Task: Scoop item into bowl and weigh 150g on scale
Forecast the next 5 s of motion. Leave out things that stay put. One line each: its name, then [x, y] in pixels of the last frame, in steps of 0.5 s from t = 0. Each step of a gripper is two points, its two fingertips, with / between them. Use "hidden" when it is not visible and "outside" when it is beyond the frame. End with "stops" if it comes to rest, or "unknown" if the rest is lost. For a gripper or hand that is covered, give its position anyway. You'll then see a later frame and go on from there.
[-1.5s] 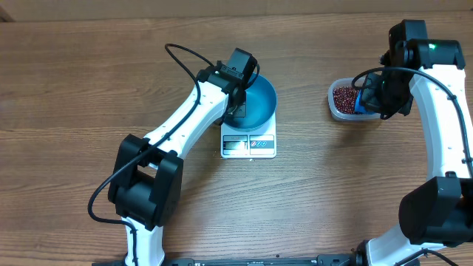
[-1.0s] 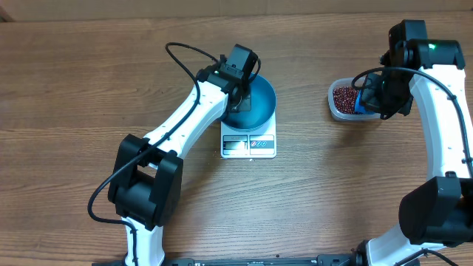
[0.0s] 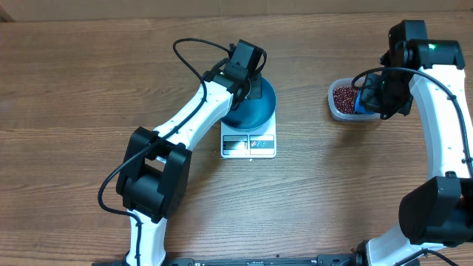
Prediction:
robot's left gripper: [248, 85]/[248, 85] [256, 82]/[256, 82] [263, 89]/[263, 89] [274, 98]/[274, 98] [275, 97]/[275, 97] [250, 74]/[250, 74] [217, 77]/[219, 77] [201, 77]/[206, 77] [177, 82]/[189, 79] [164, 85]/[200, 78] [164, 85]/[200, 78]
robot's right gripper: [369, 109]/[369, 109] [369, 109]/[369, 109] [369, 109]/[369, 109] [369, 109]/[369, 109] [369, 109]/[369, 109] [369, 109]/[369, 109] [368, 109]/[370, 109] [362, 103]/[379, 108] [364, 88]/[403, 100] [418, 81]/[457, 108] [441, 110]/[451, 139]

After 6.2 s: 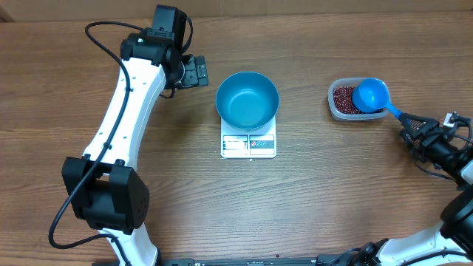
blue plastic scoop: [378, 99] [378, 98] [378, 98] [377, 97] [374, 96] [371, 95] [370, 95] [369, 96] stops
robot's right gripper: [399, 117]/[400, 129] [392, 112]/[396, 120] [392, 116]/[403, 131] [396, 110]/[406, 123] [399, 103]/[401, 112] [397, 95]/[395, 104] [395, 94]/[392, 103] [388, 97]/[385, 106] [381, 96]/[379, 104] [378, 99]/[376, 107] [377, 102]/[376, 106]

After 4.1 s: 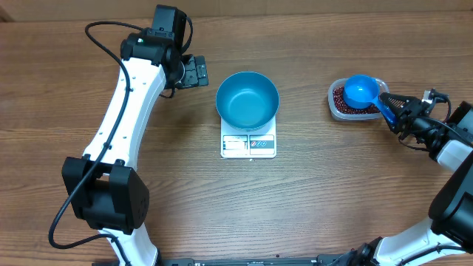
blue plastic scoop: [367, 97] [367, 98] [367, 98] [367, 98] [371, 91] [381, 74] [390, 57] [404, 51] [421, 55] [427, 72] [393, 87]
robot's right gripper: [381, 97]/[379, 104] [378, 99]/[376, 107] [377, 102]/[376, 106] [376, 104]/[376, 105] [376, 104]/[376, 104] [382, 91]/[382, 91] [401, 66]/[401, 66] [413, 59]/[413, 59] [430, 57]/[430, 57] [436, 76]/[436, 76] [394, 86]/[394, 86]

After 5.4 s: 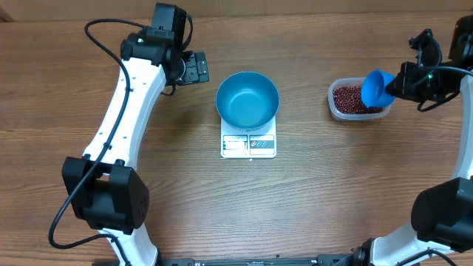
blue plastic scoop: [384, 89] [373, 83] [373, 81] stops
robot's left gripper: [165, 80]/[201, 73] [199, 90]/[200, 90] [247, 123]/[247, 123] [259, 140]/[259, 140] [262, 143]/[262, 143] [260, 144]/[260, 144] [258, 147]/[258, 147] [256, 145]/[256, 145] [254, 145]/[254, 145] stops
robot's right gripper: [388, 91]/[388, 91] [372, 85]/[372, 85] stops

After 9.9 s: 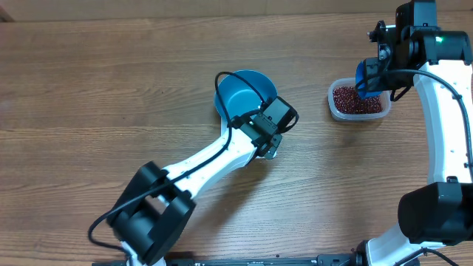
robot's left gripper: [259, 137]/[259, 137] [247, 144]/[247, 144] [242, 146]/[242, 146] [257, 102]/[257, 102] [246, 94]/[246, 94] [252, 112]/[252, 112] [258, 115]/[258, 115] [264, 107]/[264, 107] [267, 104]/[267, 104] [275, 107]/[275, 107] [268, 91]/[268, 91]

